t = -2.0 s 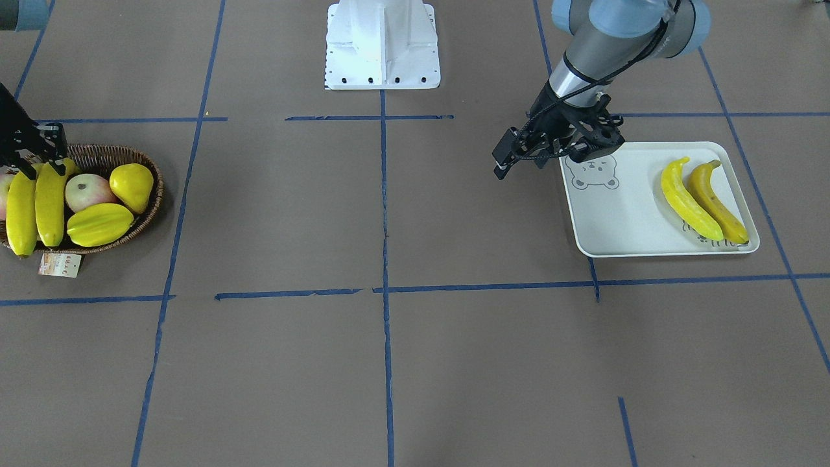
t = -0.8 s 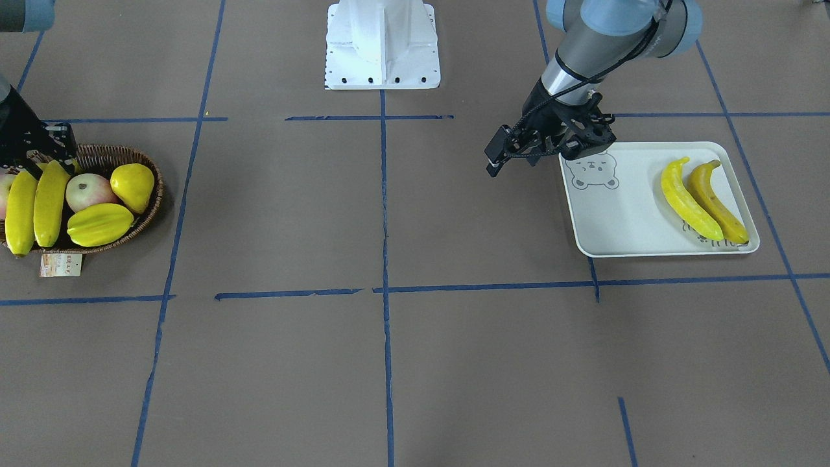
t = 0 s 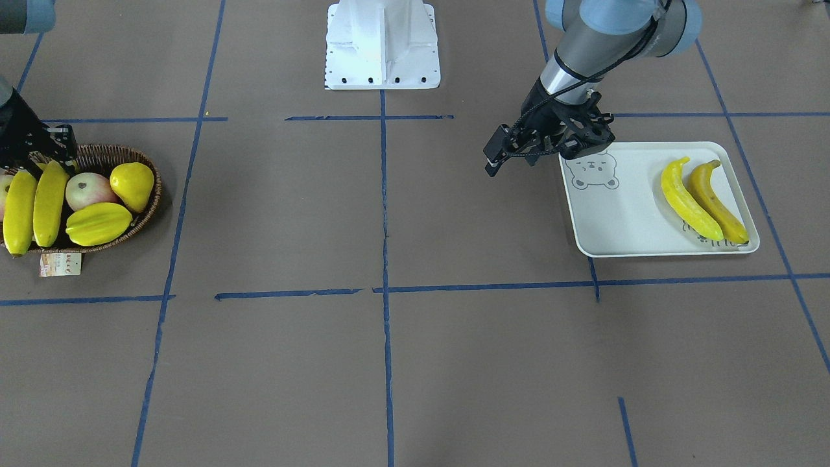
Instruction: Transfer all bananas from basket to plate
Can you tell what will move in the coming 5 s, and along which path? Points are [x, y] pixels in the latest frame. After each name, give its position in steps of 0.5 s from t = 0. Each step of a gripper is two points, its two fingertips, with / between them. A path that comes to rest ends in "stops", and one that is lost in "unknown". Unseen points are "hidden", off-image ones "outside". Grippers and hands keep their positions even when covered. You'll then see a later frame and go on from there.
yellow banana: [48, 202] [49, 192] [50, 181] [82, 170] [150, 158] [248, 139] [315, 118] [358, 97] [363, 97] [366, 98] [378, 107]
robot's left gripper: [528, 162]/[491, 171] [528, 162]/[491, 171] [527, 162]/[491, 171] [523, 160]/[486, 169] [493, 151]/[455, 157] [456, 131]/[421, 126] [434, 122]/[399, 113] [400, 118]/[363, 107] [385, 111]/[350, 100] [381, 109]/[347, 99] [368, 112]/[355, 108]
robot's right gripper: [73, 173]/[43, 178] [71, 173]/[50, 177] [75, 162]/[54, 167] [69, 130]/[48, 138] [147, 123]/[129, 134] [267, 101]/[251, 114] [328, 75]/[314, 89] [362, 57]/[349, 73] stops

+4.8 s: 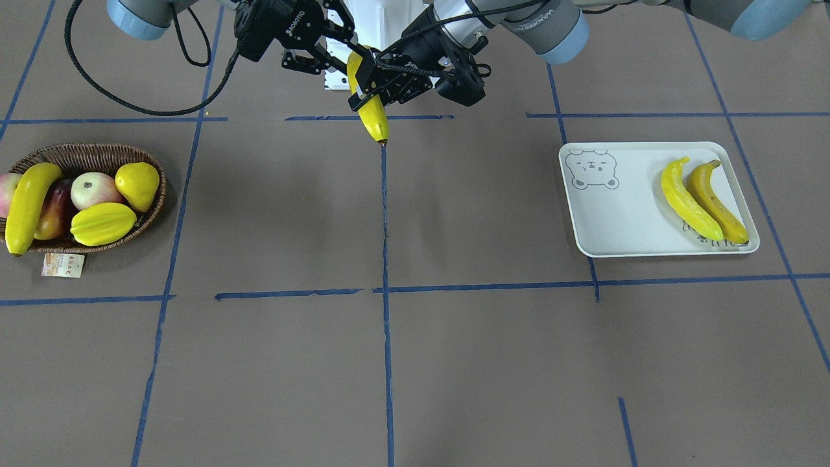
yellow banana: [368, 99] [393, 120] [418, 142] [471, 159] [555, 172] [639, 184] [651, 193] [657, 202] stops
robot's left gripper: [372, 110]/[351, 104] [370, 115]/[357, 112] [392, 139]/[379, 138] [477, 184]/[463, 187] [584, 202]/[571, 207] [649, 200]/[636, 206] [660, 201]/[647, 208] [664, 194]/[631, 210] [627, 178]/[588, 189] [594, 161]/[556, 170] [590, 158]/[551, 166]
robot's right gripper: [367, 56]/[353, 72] [370, 43]/[343, 76] [369, 39]/[337, 78] [359, 49]/[326, 86] [345, 63]/[311, 97] [340, 68]/[305, 101] [332, 73]/[298, 105] [301, 91]/[266, 118] [198, 130]/[159, 147] [98, 153]/[48, 162] [37, 167]/outside

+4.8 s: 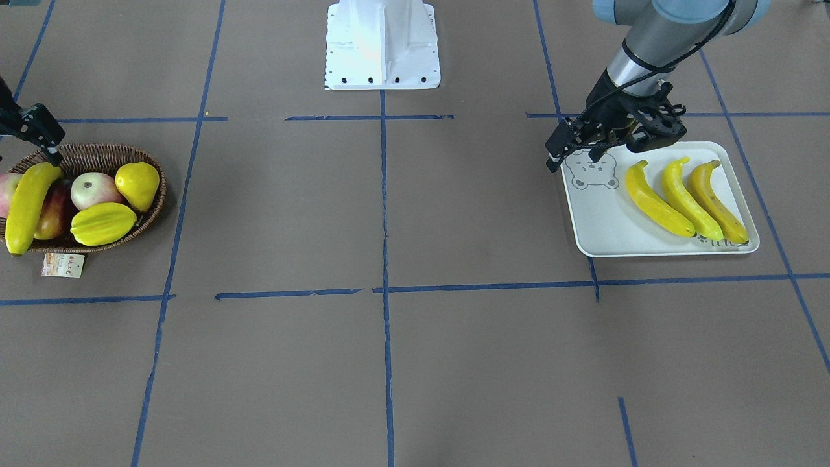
yellow banana: [26, 206] [26, 206] [26, 206] [26, 206] [26, 206] [26, 206] [26, 206] [26, 206] [32, 199] [46, 180] [61, 161]
robot's left gripper: [591, 159]/[552, 168] [589, 157]/[550, 165] [586, 157]/[548, 165] [579, 155]/[540, 164] [576, 155]/[537, 163] stops
robot's right gripper: [59, 164]/[3, 164] [33, 168]/outside [53, 170]/outside [57, 175]/[6, 171] [55, 176]/[12, 172] [57, 178]/[15, 174] [59, 180]/[16, 176] [57, 181]/[15, 177] [55, 181]/[25, 178] [41, 158]/[19, 157] [71, 123]/[49, 128]

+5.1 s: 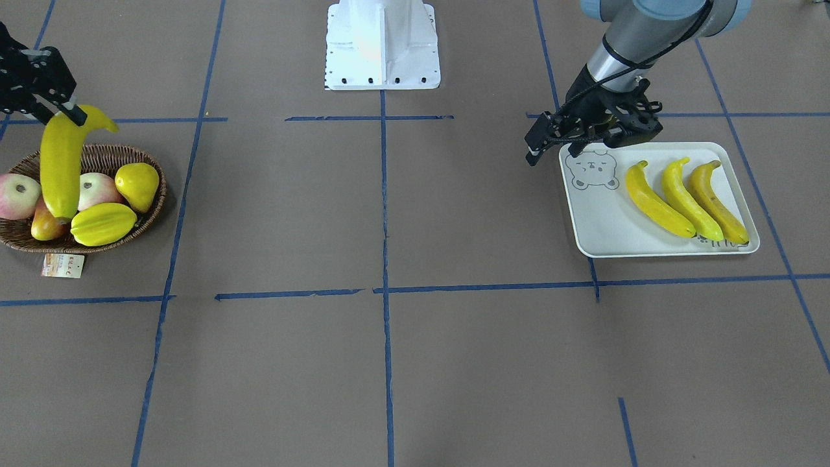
yellow banana: [64, 158] [225, 137] [343, 119] [366, 108] [389, 97] [408, 105] [425, 119] [443, 133] [489, 147] [551, 161] [604, 175]
robot's left gripper: [569, 154]/[530, 160] [505, 150]/[469, 152] [464, 138]/[431, 132] [431, 125]/[399, 116] [411, 109]/[378, 98] [405, 104]/[374, 93] [394, 103]/[380, 98] [415, 125]/[401, 122] [526, 179]/[511, 180] [592, 184]/[578, 189] [608, 187]/[595, 193]
robot's right gripper: [88, 122]/[67, 128] [250, 106]/[232, 116] [366, 74]/[350, 86] [396, 55]/[381, 68] [398, 54]/[383, 67] [398, 54]/[383, 67] [401, 46]/[374, 70] [398, 38]/[361, 71] [343, 76]/[304, 104] [203, 143]/[153, 158] [70, 186]/[7, 201]

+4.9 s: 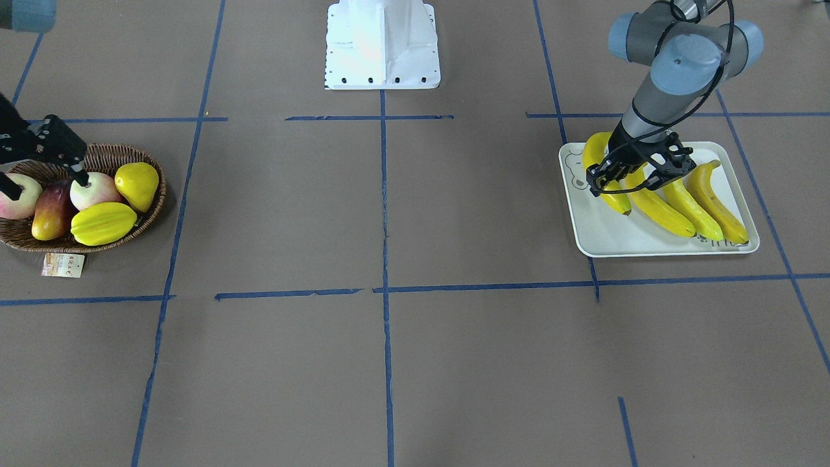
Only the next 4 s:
robot's left gripper: [607, 186]/[594, 192] [613, 192]/[599, 199] [655, 189]/[620, 206] [776, 195]/[729, 203] outside outside stops
robot's right gripper: [85, 183]/[24, 197] outside outside outside outside outside outside outside outside

